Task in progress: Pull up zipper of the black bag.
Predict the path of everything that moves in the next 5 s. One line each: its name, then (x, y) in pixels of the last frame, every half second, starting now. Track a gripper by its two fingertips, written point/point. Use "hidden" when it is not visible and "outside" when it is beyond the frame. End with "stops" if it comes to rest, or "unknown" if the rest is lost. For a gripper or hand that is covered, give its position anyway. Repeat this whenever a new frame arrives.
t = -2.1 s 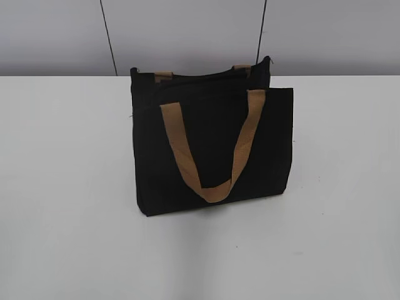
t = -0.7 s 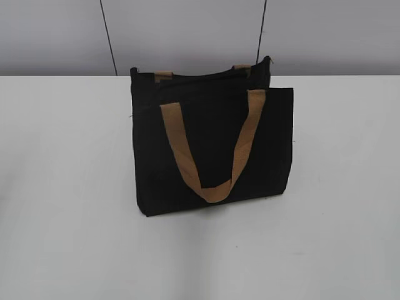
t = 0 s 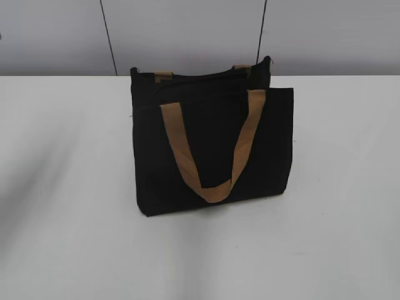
robot's left gripper: outside/(3, 37) (72, 92)/(86, 94) (114, 155)/(124, 161) (129, 149)/(144, 160) (139, 141)/(150, 150) (144, 146)/(145, 148) (131, 127)/(132, 127) (108, 72)/(108, 73) (108, 62)/(109, 62) (110, 54)/(110, 54) (108, 48)/(109, 49)
robot's right gripper: outside outside outside outside outside outside outside outside outside outside (354, 183)/(368, 169)

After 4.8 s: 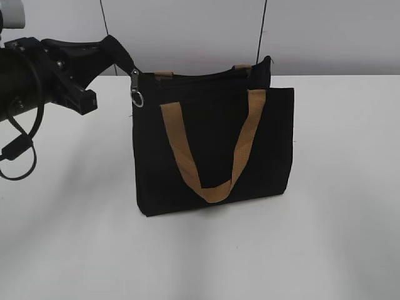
robot's left gripper: (109, 52)/(110, 52) (108, 47)/(108, 47) (108, 41)/(109, 41) (108, 40)/(109, 41) (108, 40)/(109, 41) (109, 40)/(109, 41) (108, 41)/(109, 41) (102, 77)/(103, 77) (94, 107)/(94, 108) (91, 112)/(92, 113) (90, 114)/(91, 114)
robot's right gripper: outside (275, 159)/(286, 145) (185, 116)/(193, 104) (156, 108)/(164, 97) (145, 99)/(154, 88) (142, 97)/(151, 88) (145, 84)/(147, 83) (156, 88)/(156, 88) (161, 83)/(161, 83) (156, 76)/(156, 76) (156, 76)/(156, 76)

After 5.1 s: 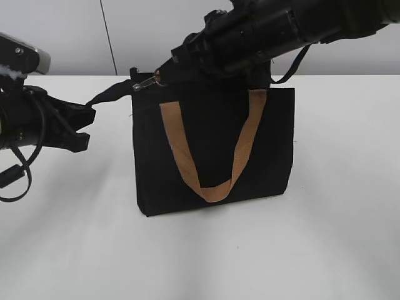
robot's left gripper: (90, 114)/(91, 115) (86, 120)/(87, 120) (84, 123)/(85, 123) (78, 122)/(84, 124) (56, 126)/(79, 128) outside/(17, 140) outside outside stops
robot's right gripper: (167, 72)/(167, 72) (221, 63)/(221, 63) (271, 70)/(271, 70) (265, 72)/(271, 72) (271, 49)/(286, 47) (296, 92)/(314, 82) outside outside stops

